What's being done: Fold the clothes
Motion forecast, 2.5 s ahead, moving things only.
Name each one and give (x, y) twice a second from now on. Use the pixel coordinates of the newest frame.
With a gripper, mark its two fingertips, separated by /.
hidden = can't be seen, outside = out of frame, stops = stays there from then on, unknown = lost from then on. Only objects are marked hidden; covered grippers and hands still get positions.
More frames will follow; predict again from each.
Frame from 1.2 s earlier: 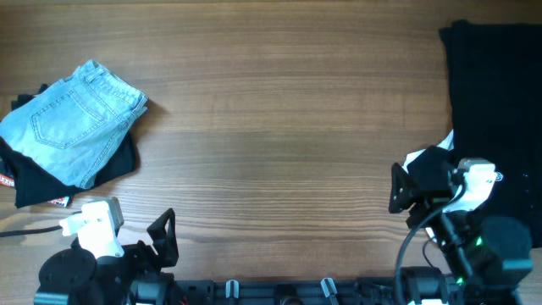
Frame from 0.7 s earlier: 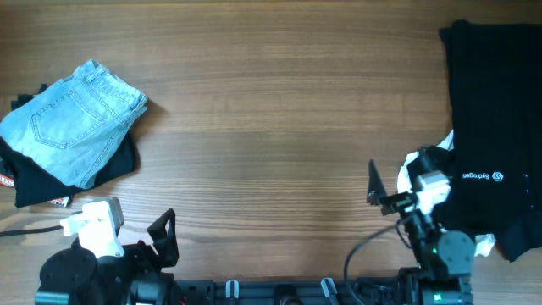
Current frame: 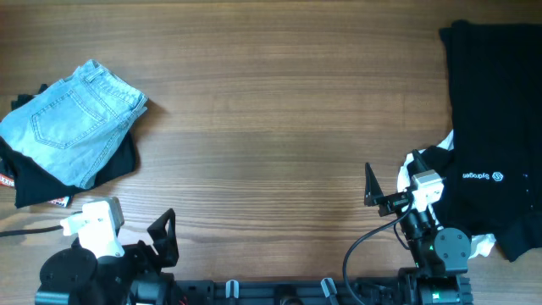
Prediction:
robot's left gripper: (122, 218)/(173, 212) (112, 199)/(162, 189) (132, 160)/(175, 156) (147, 162)/(189, 162) stops

